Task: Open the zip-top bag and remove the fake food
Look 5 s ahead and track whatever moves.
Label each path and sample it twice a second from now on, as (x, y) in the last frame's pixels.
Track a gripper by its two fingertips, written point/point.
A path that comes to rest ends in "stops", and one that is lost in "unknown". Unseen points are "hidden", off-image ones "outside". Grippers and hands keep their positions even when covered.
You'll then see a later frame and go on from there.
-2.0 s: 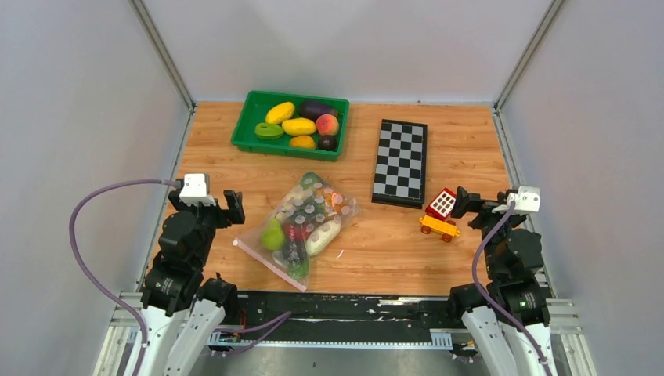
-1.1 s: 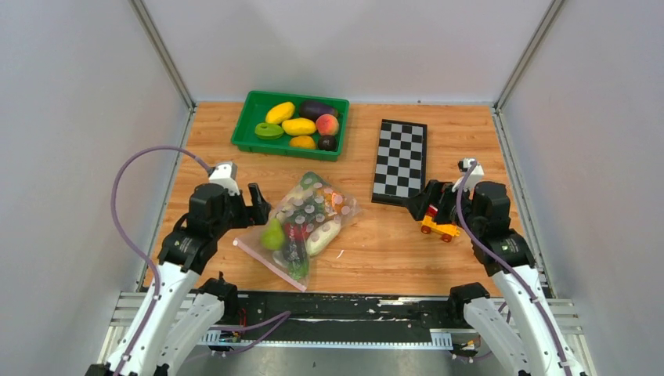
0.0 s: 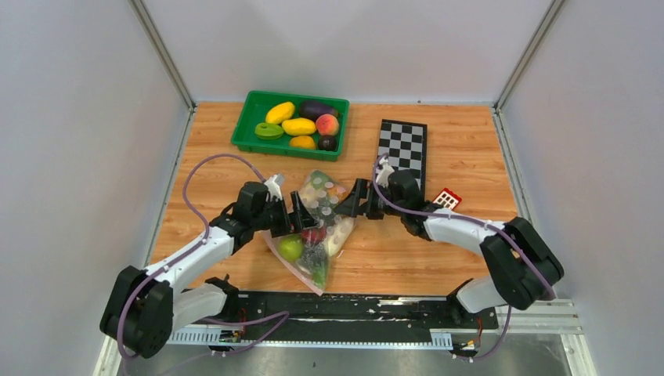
clear polka-dot zip-top bag: (314, 228) (326, 205) (326, 204) (328, 204) stops
light green fake pear: (290, 247) (313, 226) (310, 225) (310, 225) (310, 225) (310, 225) (310, 225) (310, 225) (313, 226) stops
robot's left gripper: (299, 229)/(318, 224) (308, 198)/(328, 192) (264, 219)/(285, 208) (263, 226)/(276, 213) (274, 224)/(284, 213) (286, 231)/(295, 222) (266, 230)/(281, 216) (253, 236)/(272, 220) (263, 235)/(281, 220) (269, 233)/(287, 219) (261, 236)/(280, 221)
robot's right gripper: (335, 209)/(353, 210) (334, 179)/(354, 179) (361, 192)/(386, 190) (346, 227)/(365, 208) (336, 246)/(350, 222) (322, 251)/(331, 225) (307, 262)/(308, 241) (305, 245)/(304, 239) (321, 241)/(321, 241) (323, 252)/(324, 240) (313, 240)/(313, 237)

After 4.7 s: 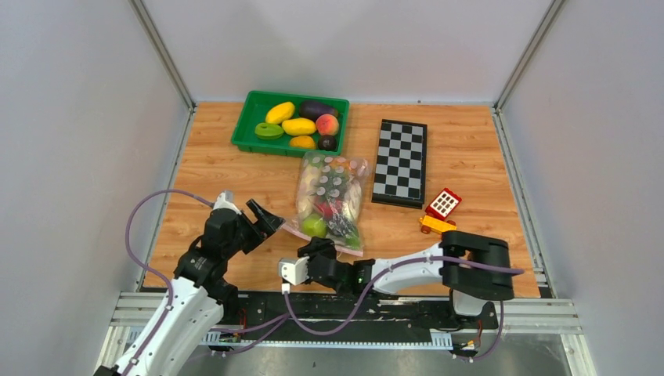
clear polka-dot zip-top bag: (329, 203) (334, 203) (339, 204) stops
light green fake pear: (313, 226) (322, 228) (331, 230) stops
robot's left gripper: (264, 234)/(282, 219) (262, 236)/(280, 221) (283, 235)/(294, 223) (293, 232)/(300, 223) (301, 229)/(305, 223) (306, 229)/(307, 228) (307, 226)/(307, 226) (310, 230)/(310, 230) stops
robot's right gripper: (312, 251)/(313, 238) (318, 238)/(318, 237) (334, 242)/(335, 241) (336, 244)/(336, 243) (338, 245)/(338, 244) (337, 244)/(337, 243) (321, 250)/(326, 237) (302, 254)/(305, 241) (301, 246)/(302, 241) (301, 244)/(302, 241) (312, 245)/(313, 243)

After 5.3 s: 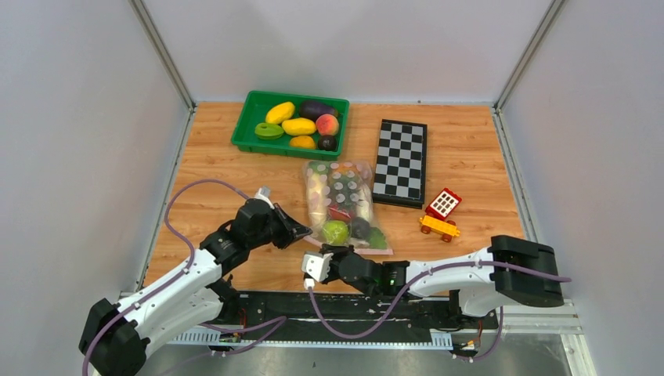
clear polka-dot zip-top bag: (341, 208) (338, 206) (329, 201) (322, 201) stops
light green fake pear: (334, 233) (329, 228) (313, 219) (304, 218) (301, 223) (304, 224) stops
robot's left gripper: (310, 229)/(310, 229) (301, 220)/(301, 220) (279, 210)/(279, 210) (268, 212)/(268, 212) (271, 216)/(271, 216) (273, 218)/(273, 218) (273, 220)/(273, 220) (274, 220)/(274, 220) stops
robot's right gripper: (321, 249)/(322, 246) (336, 251)/(337, 249) (345, 252)/(345, 250) (347, 252)/(348, 250) (331, 253)/(338, 234) (307, 249)/(313, 234) (308, 245)/(314, 231) (309, 241)/(315, 228) (302, 241)/(309, 226) (311, 237)/(317, 226) (333, 221)/(334, 220)

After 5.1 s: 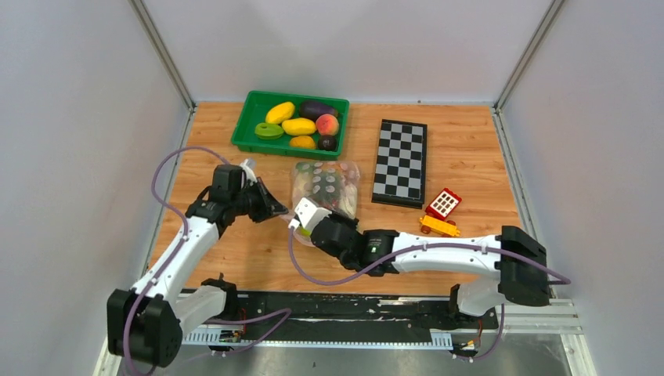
clear polka-dot zip-top bag: (324, 203) (336, 197) (326, 209) (326, 208) (329, 208) (329, 209) (332, 211) (335, 210) stops
light green fake pear: (306, 227) (311, 207) (302, 228) (296, 225) (297, 228) (296, 229) (295, 233) (291, 226) (274, 182) (258, 135) (253, 131)
white fake garlic: hidden hidden (318, 241) (315, 240) (316, 243) (316, 246) (317, 248) (320, 249) (324, 246) (327, 245) (332, 246)
robot's left gripper: (286, 210)/(286, 210) (302, 160)/(309, 159) (252, 187)/(276, 185) (276, 224)/(288, 222) (291, 227)/(304, 222) (285, 227)/(302, 216) (290, 225)/(306, 214) (285, 224)/(300, 216) (261, 176)/(279, 168) (243, 133)/(260, 126) (236, 127)/(255, 121)
robot's right gripper: (334, 213)/(335, 213) (341, 197)/(342, 196) (316, 204)/(317, 204) (308, 206)/(309, 206) (309, 214)/(310, 214) (306, 223)/(306, 222) (304, 227)/(305, 227) (316, 223)/(317, 222) (328, 219)/(329, 219) (327, 223)/(328, 222) (326, 224)/(327, 224)

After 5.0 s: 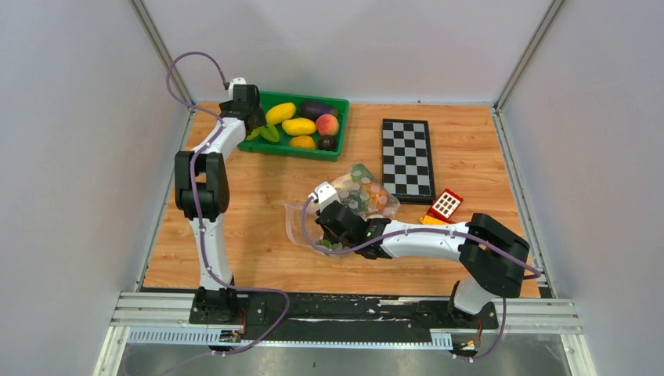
white fake garlic: (332, 246) (334, 245) (335, 243) (335, 244) (334, 246) (335, 250) (332, 252) (331, 253) (329, 256) (322, 252) (304, 240)
robot's left gripper: (236, 127)/(256, 121) (234, 122)/(259, 114) (269, 182)/(294, 177) (301, 221)/(318, 222) (321, 233)/(339, 233) (331, 243)/(344, 241) (321, 241)/(324, 240) (321, 245)/(333, 242) (327, 257)/(334, 254) (320, 247)/(320, 247) (300, 225)/(300, 225)
robot's right gripper: (326, 224)/(327, 224) (330, 222)/(331, 221) (331, 214)/(332, 214) (331, 213)/(332, 213) (331, 210)/(332, 209) (335, 212)/(336, 211) (341, 211)/(342, 211) (339, 214)/(340, 214) (335, 218)/(336, 217) (340, 220)/(341, 219) (348, 218)/(349, 218)

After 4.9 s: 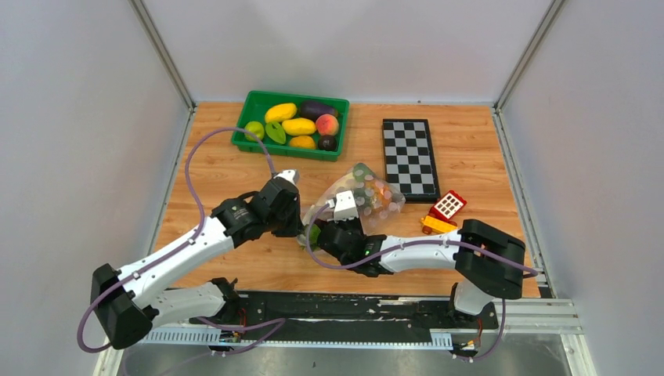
white fake garlic: (304, 238) (306, 248) (305, 249) (302, 247) (276, 191) (259, 120) hidden (257, 107) stops
robot's left gripper: (303, 229)/(303, 229) (301, 244)/(305, 244) (304, 239)/(314, 239) (303, 238)/(303, 238) (272, 186)/(272, 186) (252, 111)/(252, 111) (248, 105)/(265, 100) (257, 150)/(278, 143) (285, 213)/(304, 209) (310, 242)/(322, 237) (317, 240)/(317, 240)
robot's right gripper: (347, 218)/(347, 218) (344, 221)/(344, 221) (339, 223)/(340, 223) stops

